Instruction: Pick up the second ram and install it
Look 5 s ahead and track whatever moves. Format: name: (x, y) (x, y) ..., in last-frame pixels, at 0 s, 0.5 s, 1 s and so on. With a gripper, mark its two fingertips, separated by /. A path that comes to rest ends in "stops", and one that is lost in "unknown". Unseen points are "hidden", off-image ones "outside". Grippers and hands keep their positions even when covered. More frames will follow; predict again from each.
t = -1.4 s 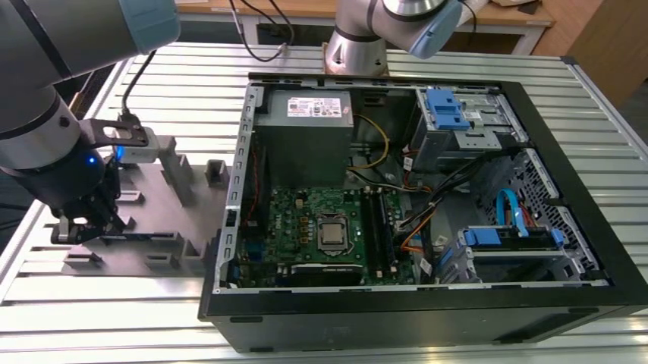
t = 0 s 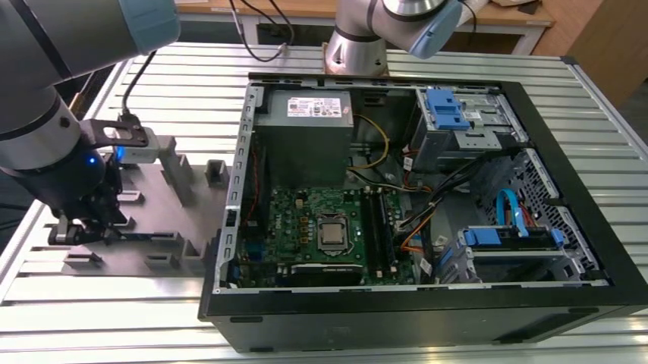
gripper: (118, 224)/(114, 236) (122, 227)/(118, 238) (126, 230)/(122, 241) (129, 233)/(125, 244) (129, 233)/(125, 244) (129, 234)/(126, 243) stops

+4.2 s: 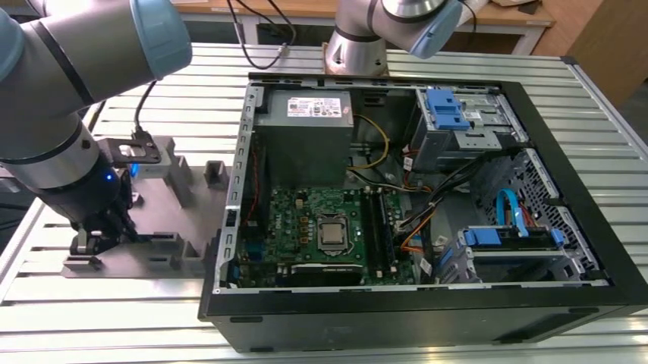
RAM stick: (129, 239) (128, 238) (127, 236) (126, 235) (125, 234) (124, 233) (123, 232) (121, 230) (119, 228) (117, 226) (115, 224)
gripper: (128, 239)/(127, 239) (128, 239)/(127, 239) (127, 238)/(127, 238) (125, 235)/(125, 236) (123, 234)/(123, 234) (123, 233)/(122, 233) (121, 232)/(121, 232) (120, 230)/(120, 230) (118, 228)/(118, 228) (117, 226)/(117, 226) (115, 224)/(115, 224)

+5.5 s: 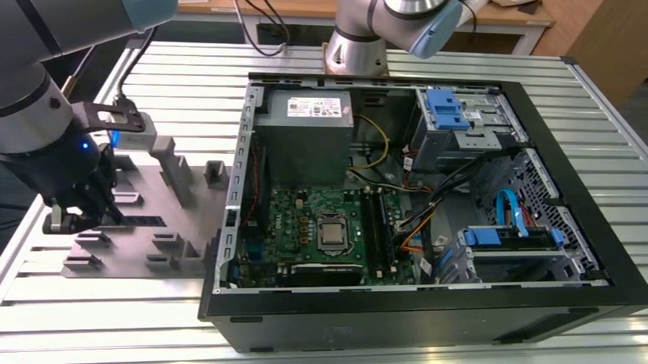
RAM stick: (113, 221) (111, 218) (109, 215) (106, 212) (104, 209) (101, 205) (98, 202) (95, 198) (92, 194) (89, 190) (84, 184)
gripper: (112, 221)/(112, 221) (109, 216)/(109, 217) (106, 213)/(106, 214) (104, 210)/(104, 211) (101, 207)/(101, 208) (99, 205)/(99, 205) (96, 201)/(96, 201) (92, 197)/(92, 197) (89, 193)/(89, 193) (86, 189)/(86, 190) (81, 184)/(81, 185)

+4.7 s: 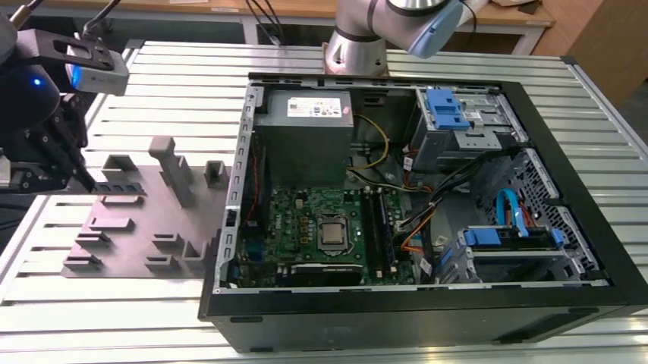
RAM stick: (87, 188) (82, 182) (76, 175) (68, 166) (60, 156) (52, 146) (44, 136) (45, 133) (51, 132) (75, 132) (97, 133)
gripper: (84, 187)/(84, 188) (79, 181)/(79, 182) (74, 174)/(74, 175) (67, 166)/(67, 167) (60, 157)/(59, 157) (51, 145)/(50, 146) (42, 134)/(41, 134) (41, 131)/(41, 132) (52, 131)/(52, 132) (75, 132)/(75, 132) (98, 132)/(98, 133)

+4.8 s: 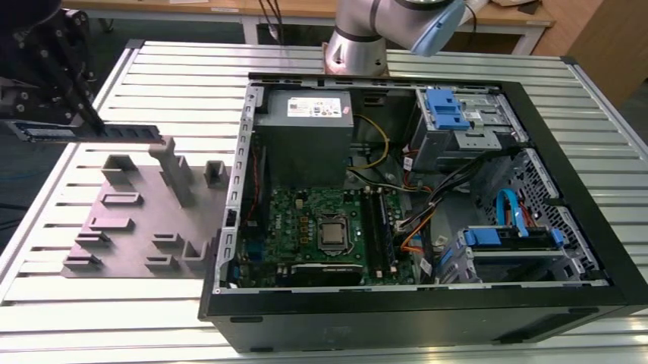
RAM stick: (90, 132) (108, 133) (127, 133) (144, 133) (158, 133) (172, 133) (185, 133) (195, 133) (206, 133) (216, 133) (226, 134)
gripper: (89, 132)/(89, 132) (110, 132)/(110, 133) (129, 133)/(129, 133) (146, 133)/(146, 133) (160, 133)/(160, 133) (174, 133)/(174, 134) (188, 133)/(188, 134) (197, 133)/(197, 134) (207, 134)/(207, 134) (218, 134)/(218, 134) (231, 134)/(230, 134)

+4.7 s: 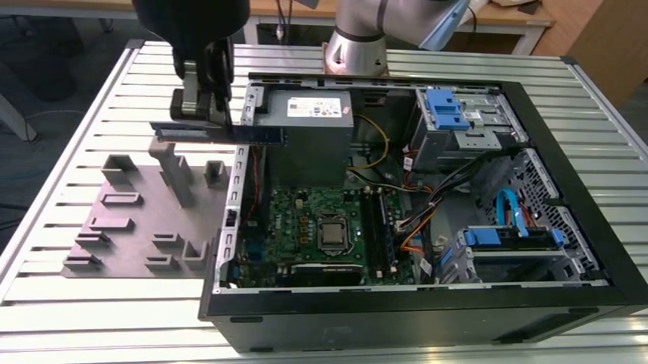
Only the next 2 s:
RAM stick: (220, 133) (231, 134) (242, 134) (252, 134) (261, 134)
gripper: (223, 134)/(223, 134) (235, 134)/(235, 134) (246, 134)/(245, 135) (257, 134)/(257, 135) (267, 134)/(267, 135)

